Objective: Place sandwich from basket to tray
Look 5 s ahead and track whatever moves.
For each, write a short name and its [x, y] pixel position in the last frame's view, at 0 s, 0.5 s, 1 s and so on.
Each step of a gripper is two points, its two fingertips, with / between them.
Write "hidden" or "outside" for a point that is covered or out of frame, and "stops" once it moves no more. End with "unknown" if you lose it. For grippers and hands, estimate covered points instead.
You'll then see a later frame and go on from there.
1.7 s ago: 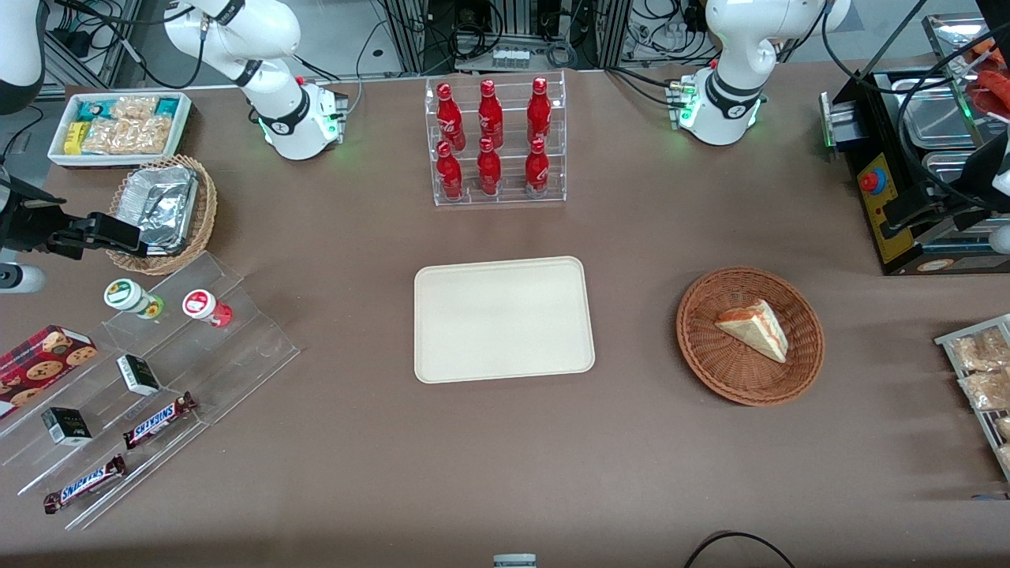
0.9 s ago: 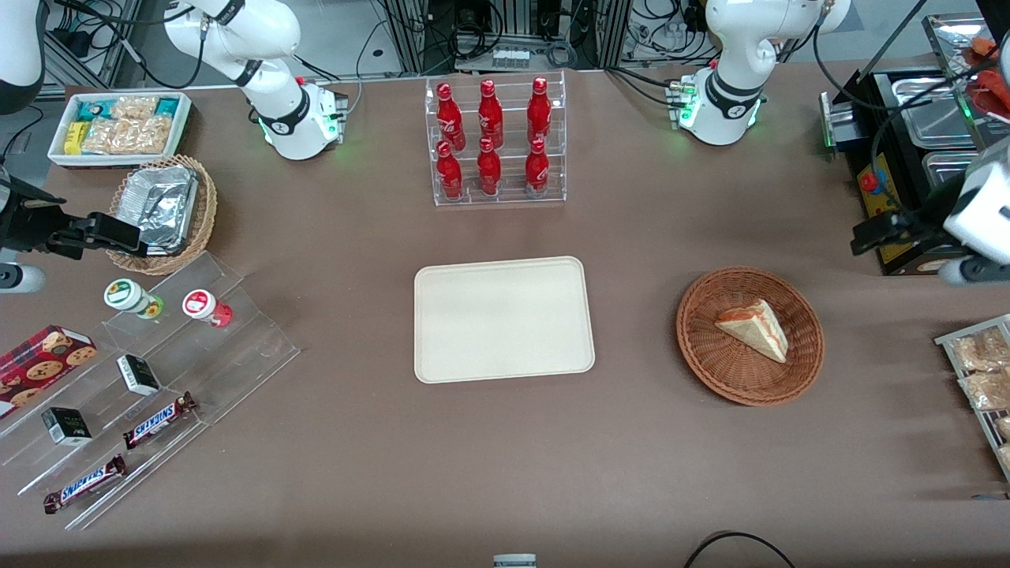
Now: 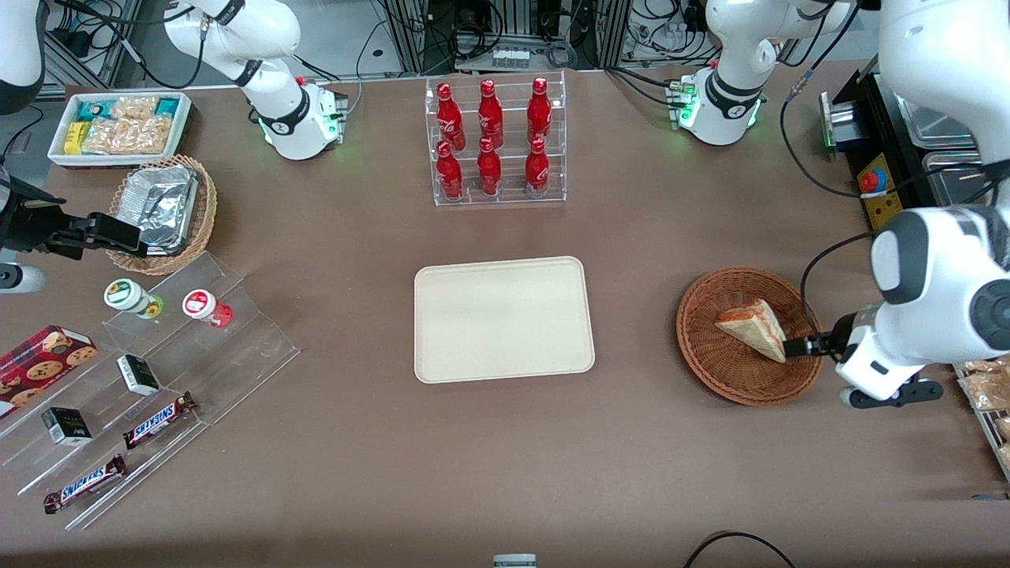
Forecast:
triangular sandwich: [757, 328] [757, 328] [757, 328] [757, 328] [757, 328] [757, 328] [758, 327] [755, 326] [718, 318] [649, 313] [585, 314]
gripper: [791, 348]/[842, 341] [780, 357]/[823, 338] [787, 335]/[821, 305] [782, 326]/[805, 292] [763, 330]/[784, 295] [749, 333]/[769, 299] [747, 328]/[758, 309] [752, 319]/[758, 309] [716, 308]/[721, 302] [645, 298]/[652, 293] [573, 291]/[581, 289]

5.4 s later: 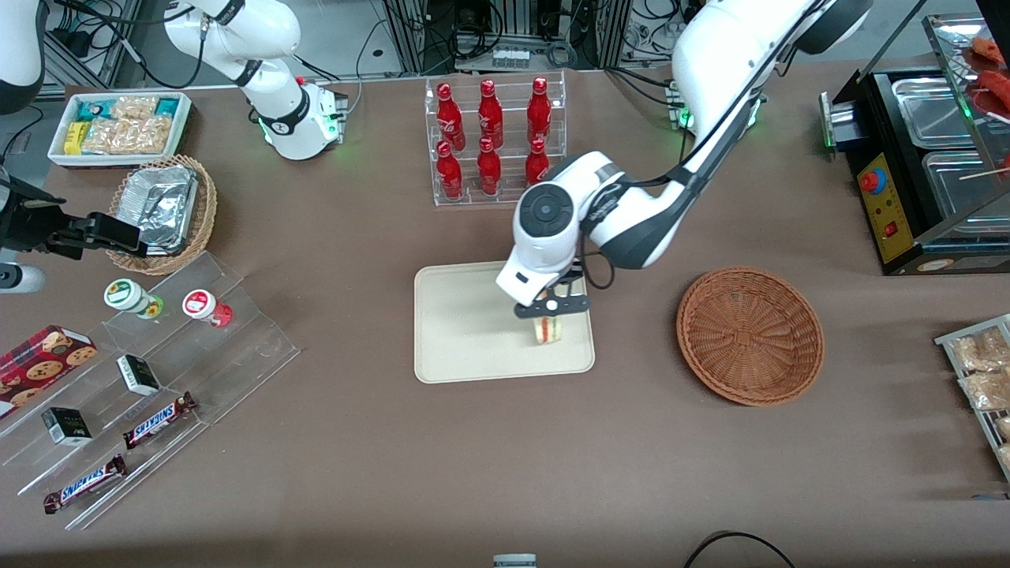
triangular sandwich: [548, 311] [526, 315] [521, 320] stops
gripper: [542, 288]/[549, 287] [525, 296]/[532, 296] [517, 302]/[524, 301] [516, 301]/[523, 300] [512, 301]/[528, 300] [496, 304]/[538, 299] [493, 282]/[539, 276] [518, 269]/[570, 269] [597, 292]/[652, 298] [651, 288]/[709, 295] [701, 254]/[761, 260]

